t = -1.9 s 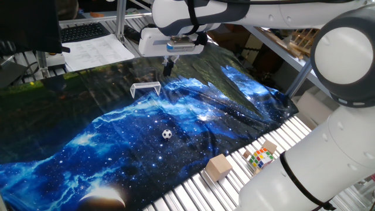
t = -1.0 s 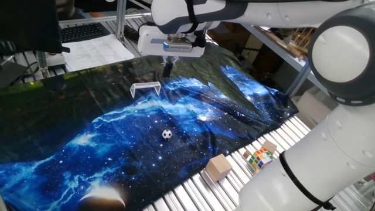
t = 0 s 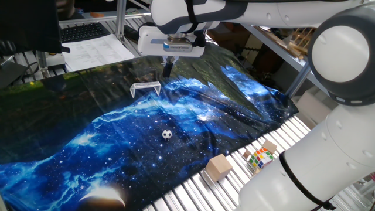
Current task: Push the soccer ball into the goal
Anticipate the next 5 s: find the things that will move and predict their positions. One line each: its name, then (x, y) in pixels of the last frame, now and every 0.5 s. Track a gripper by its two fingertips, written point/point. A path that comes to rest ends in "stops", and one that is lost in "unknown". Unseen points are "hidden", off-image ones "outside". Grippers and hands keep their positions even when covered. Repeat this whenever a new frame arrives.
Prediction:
robot gripper: (165, 77)/(168, 77) (165, 77)/(168, 77) (165, 77)/(168, 77) (165, 77)/(168, 77) (164, 78)/(167, 78) (163, 81)/(166, 81) (161, 91)/(163, 91) (161, 96)/(164, 96) (161, 102)/(163, 102) (160, 115)/(163, 115) (162, 125)/(165, 125)

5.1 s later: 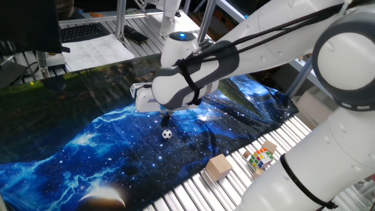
robot gripper: (163, 126)/(166, 126) (164, 132)/(167, 132) (165, 133)/(167, 133) (165, 134)/(168, 134) (165, 134)/(168, 134) (165, 134)/(168, 134) (166, 135)/(169, 135) (166, 140)/(169, 139) stops

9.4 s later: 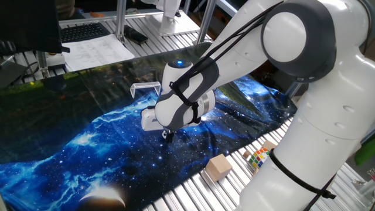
small soccer ball: (167, 134) (167, 134) (167, 134) (167, 134) (167, 134) (167, 134) (167, 134) (167, 134) (166, 131) (166, 127) (166, 123)
robot gripper: (168, 142)/(171, 142) (167, 143)/(170, 142) (167, 143)/(170, 142) (167, 143)/(170, 142) (167, 143)/(170, 142) (166, 143)/(169, 142) (166, 142)/(169, 142) (166, 142)/(169, 141) (164, 139)/(167, 139) (162, 135)/(165, 135) (163, 130)/(166, 130)

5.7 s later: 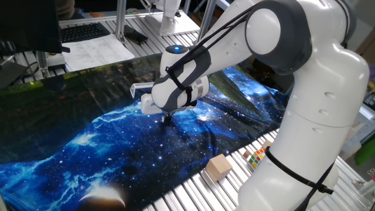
small soccer ball: (166, 118) (165, 118) (163, 114) (157, 109) (152, 105) (152, 105) (151, 103) (150, 101) stops
robot gripper: (165, 125)/(168, 125) (165, 125)/(168, 125) (164, 120)/(167, 120) (162, 115)/(165, 115) (159, 113)/(162, 113) (157, 111)/(159, 111) (153, 108)/(156, 108) (151, 105)/(154, 105) stops

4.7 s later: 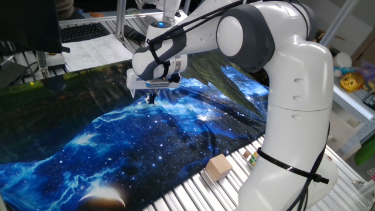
small soccer ball: (149, 100) (149, 99) (149, 99) (149, 98) (147, 95) (144, 92) stops
robot gripper: (150, 104)/(153, 104) (150, 104)/(153, 104) (150, 104)/(152, 103) (149, 103)/(152, 103) (148, 101)/(151, 100) (146, 97)/(148, 97) (144, 96)/(147, 96) (145, 97)/(148, 96) (145, 97)/(148, 96) stops

